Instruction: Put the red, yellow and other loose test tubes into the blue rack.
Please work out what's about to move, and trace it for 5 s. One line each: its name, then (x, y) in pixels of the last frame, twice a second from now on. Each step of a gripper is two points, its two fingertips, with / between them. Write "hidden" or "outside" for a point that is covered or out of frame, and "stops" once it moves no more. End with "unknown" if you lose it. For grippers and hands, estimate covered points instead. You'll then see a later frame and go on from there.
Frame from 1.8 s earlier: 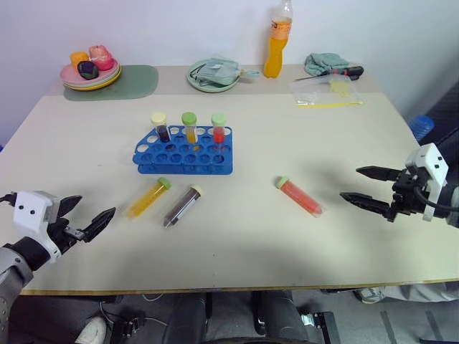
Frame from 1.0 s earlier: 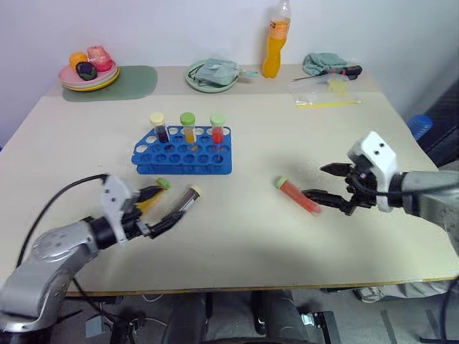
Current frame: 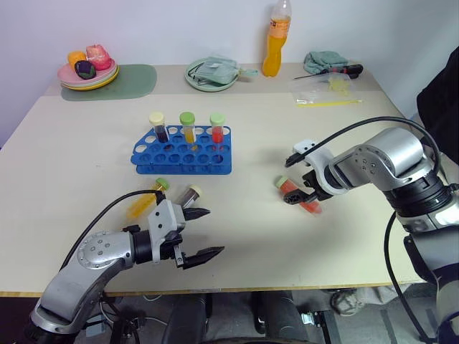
red test tube with green cap: (300, 197) (275, 167) (223, 126) (207, 135) (208, 139) (209, 140) (210, 144) (213, 150) stops
yellow test tube with green cap: (148, 199) (143, 200) (144, 199) (142, 200) (142, 200) (142, 200) (142, 200) (142, 200) (142, 200) (142, 200) (138, 198)
left gripper: (210, 211)/(224, 247) (197, 203)/(215, 236) (155, 180)/(181, 198) (146, 165)/(175, 180) (146, 163)/(176, 179) (145, 167)/(173, 183) (144, 168)/(172, 183) (143, 167)/(172, 182) (140, 174)/(164, 188) (137, 183)/(155, 196) (134, 188)/(147, 198)
right gripper: (298, 185)/(283, 199) (277, 156)/(263, 167) (229, 118)/(212, 124) (214, 129)/(198, 133) (215, 133)/(200, 137) (215, 134)/(200, 139) (216, 133)/(198, 142) (217, 130)/(194, 147) (233, 140)/(211, 167) (247, 159)/(234, 194) (255, 172)/(246, 212)

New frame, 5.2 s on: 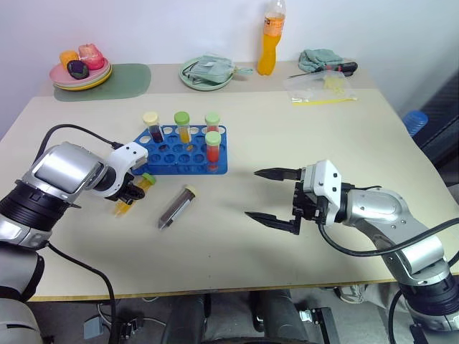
red test tube with green cap: (213, 150) (222, 150) stops
yellow test tube with green cap: (134, 195) (152, 132) (185, 132) (188, 137) (194, 136) (195, 136) (194, 138) (195, 136) (192, 139) (193, 142) (193, 145)
dark test tube with cream cap: (178, 208) (185, 205) stops
left gripper: (133, 188)/(144, 195) (148, 123)/(164, 130) (178, 124)/(195, 128) (180, 130)/(197, 132) (187, 129)/(204, 131) (187, 128)/(204, 130) (187, 130)/(202, 132) (188, 129)/(204, 131) (185, 133)/(201, 134) (186, 135)/(202, 137) (180, 136)/(200, 139)
right gripper: (254, 173)/(245, 213) (248, 165)/(235, 203) (245, 161)/(230, 195) (247, 160)/(232, 193) (249, 162)/(233, 195) stops

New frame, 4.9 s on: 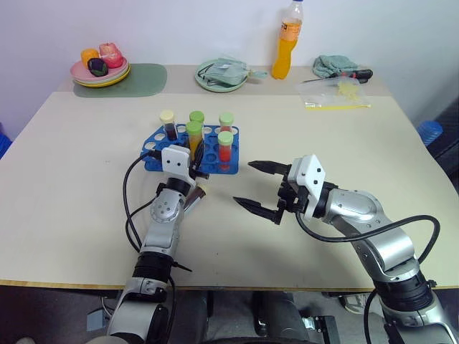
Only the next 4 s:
red test tube with green cap: (224, 150) (219, 150) (217, 150) (216, 150) (214, 150) (219, 150) (223, 150) stops
yellow test tube with green cap: (195, 144) (189, 149) (188, 149) (186, 149) (184, 149) (189, 149) (194, 148) stops
dark test tube with cream cap: (187, 204) (184, 206) (181, 206) (180, 206) (176, 200) (169, 173) (162, 146) (162, 137) (165, 142)
left gripper: (187, 138)/(204, 140) (159, 131)/(189, 138) (169, 183)/(196, 196) (175, 188)/(193, 199) (176, 185)/(188, 194) (167, 159)/(180, 164) (157, 133)/(172, 134) (155, 125)/(171, 124) (157, 131)/(173, 131)
right gripper: (247, 163)/(232, 197) (255, 161)/(240, 195) (263, 163)/(250, 196) (261, 167)/(249, 200) (259, 169)/(246, 202) (255, 166)/(241, 200) (250, 164)/(236, 197) stops

